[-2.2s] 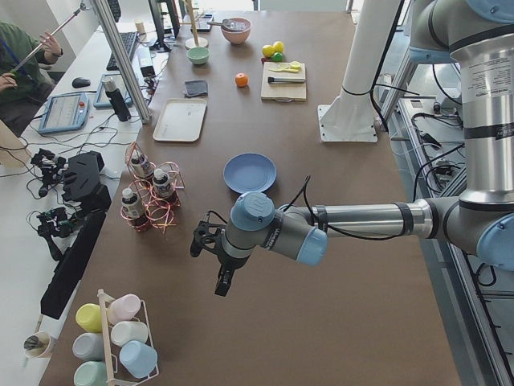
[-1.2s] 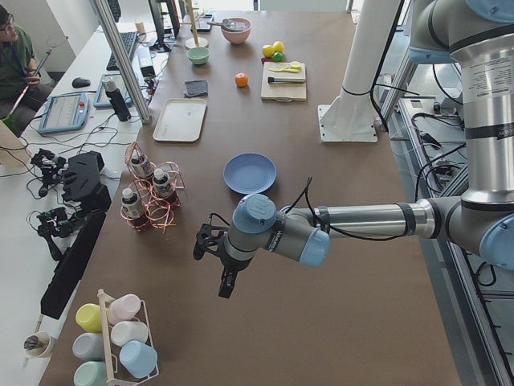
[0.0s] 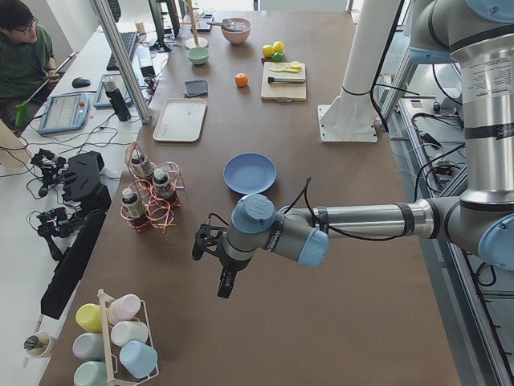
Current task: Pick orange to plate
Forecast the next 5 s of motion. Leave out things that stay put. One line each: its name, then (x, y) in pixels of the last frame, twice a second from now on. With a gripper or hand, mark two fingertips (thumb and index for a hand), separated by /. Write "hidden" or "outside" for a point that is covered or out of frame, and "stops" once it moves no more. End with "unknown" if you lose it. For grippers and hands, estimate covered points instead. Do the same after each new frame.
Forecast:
reacher stick with green handle: (43, 85) (49, 83) (54, 82) (55, 79) (55, 76) (52, 73) (45, 65) (35, 45) (35, 32) (30, 24) (19, 28)
hand on the left: outside outside (28, 106)/(29, 116) (28, 106)/(30, 116) (28, 107)/(30, 116) (27, 107)/(30, 115) (27, 106)/(29, 114) (27, 105)/(29, 112) (19, 85)/(21, 91) (13, 71)/(15, 76) outside
hand on the right: (53, 72)/(47, 76) (57, 70)/(52, 74) (60, 67)/(57, 72) (59, 66)/(55, 70) (57, 65)/(52, 69) (55, 64)/(50, 67) (51, 56)/(46, 59) (40, 37)/(35, 37) (38, 25)/(34, 26) (29, 17)/(24, 19) (11, 19)/(3, 19)
robot's left gripper: (222, 292)/(229, 263) (221, 292)/(229, 263) (220, 290)/(228, 261) (220, 290)/(228, 261) (218, 288)/(226, 259) (213, 282)/(223, 254) (215, 283)/(224, 255) (216, 281)/(225, 253) (217, 281)/(226, 253) (218, 281)/(226, 253) (218, 257)/(224, 231)

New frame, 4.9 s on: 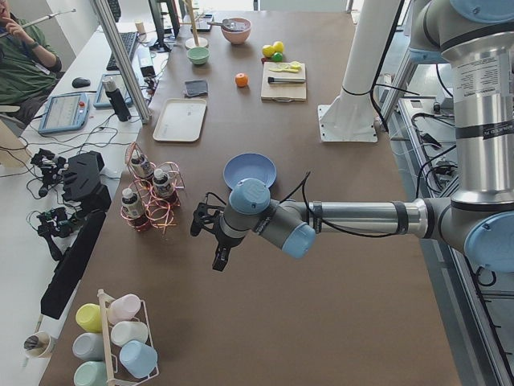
blue plate: (250, 173) (250, 173) (250, 173) (250, 173) (250, 172) (250, 172) (245, 158) (239, 141) (235, 126) (239, 122) (242, 119)
reacher stick with green handle: (18, 28) (22, 27) (26, 26) (26, 27) (21, 30) (17, 33) (16, 34) (15, 35) (18, 35) (47, 36) (76, 36)
hand on the right: (10, 20)/(2, 19) (13, 17)/(6, 17) (16, 14)/(9, 15) (17, 15)/(10, 16) (17, 19)/(9, 20) (16, 23)/(7, 23) (16, 25)/(7, 25) (15, 26)/(6, 27) (17, 27)/(9, 29) (40, 34)/(39, 35) (62, 40)/(69, 41)
robot's left gripper: (216, 264)/(223, 238) (223, 232)/(226, 208) (227, 211)/(228, 189) (237, 202)/(238, 182) (243, 201)/(244, 182) (244, 198)/(245, 186) (244, 190)/(244, 189) (242, 168)/(242, 167) (241, 137)/(241, 136) (250, 127)/(250, 126) (249, 131)/(248, 130)
robot's right gripper: (255, 4)/outside (253, 6)/(252, 0) (247, 10)/(246, 4) (243, 13)/(243, 7) (243, 16)/(243, 10) (242, 22)/(242, 16) (240, 28)/(241, 22) (239, 33)/(241, 28) (239, 44)/(241, 38) (237, 53)/(240, 47) (237, 60)/(240, 54)

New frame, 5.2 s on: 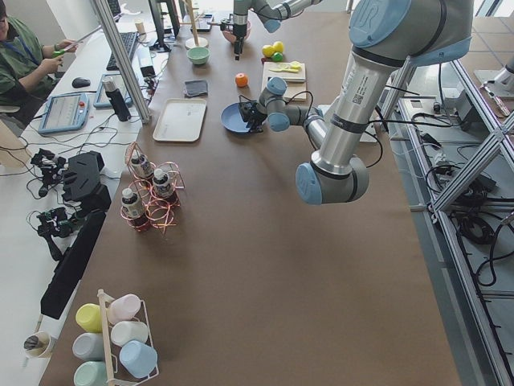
orange: (241, 80) (241, 80) (241, 80) (240, 80) (240, 83) (241, 93) (243, 104) (243, 109) (243, 114) (243, 118) (243, 118)
reacher stick with green handle: (85, 36) (93, 42) (97, 43) stops
hand on the left: (63, 56)/(63, 62) (65, 62)/(67, 65) (61, 71)/(64, 74) (54, 82)/(57, 85) (48, 90)/(51, 94) stops
hand on the right: (69, 42)/(78, 43) (60, 57)/(66, 58) outside outside outside outside outside outside outside outside outside
robot's left gripper: (249, 134)/(248, 128) (252, 136)/(248, 120) (245, 137)/(243, 121) (244, 139)/(242, 123) (241, 140)/(240, 123) (229, 150)/(233, 135) (219, 173)/(226, 159) (218, 183)/(224, 168) (218, 186)/(224, 170) (219, 198)/(224, 181) (215, 231)/(223, 210)
robot's right gripper: (237, 63)/(240, 56) (240, 73)/(243, 66) (242, 81)/(244, 72) (240, 86)/(242, 77) (238, 86)/(240, 79) (238, 93)/(240, 87) (242, 111)/(243, 103) (241, 120)/(242, 112) (243, 123)/(243, 113) (240, 106)/(242, 95) (237, 63)/(236, 53)

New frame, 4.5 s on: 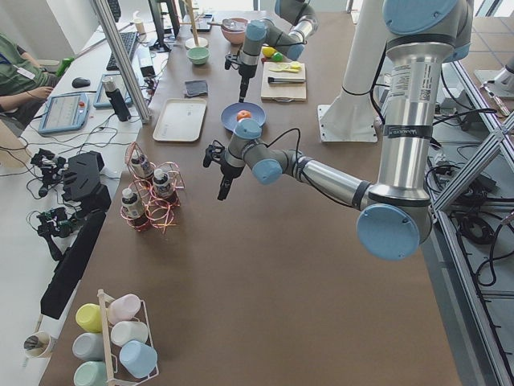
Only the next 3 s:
hand on the left: (51, 88)/(53, 91) (51, 88)/(53, 91) (51, 88)/(53, 92) (51, 88)/(53, 92) (49, 85)/(51, 88) (40, 67)/(43, 69) (30, 49)/(34, 50)
hand on the right: outside outside outside outside (40, 60)/(46, 63) (36, 53)/(41, 57) (32, 46)/(36, 51)
robot's left gripper: (219, 197)/(224, 180) (215, 229)/(223, 208) (212, 265)/(224, 239) (219, 282)/(230, 254) stops
robot's right gripper: (240, 107)/(242, 97) (237, 65)/(237, 55) (236, 25)/(234, 17) (251, 12)/(251, 5) (254, 9)/(255, 3) stops

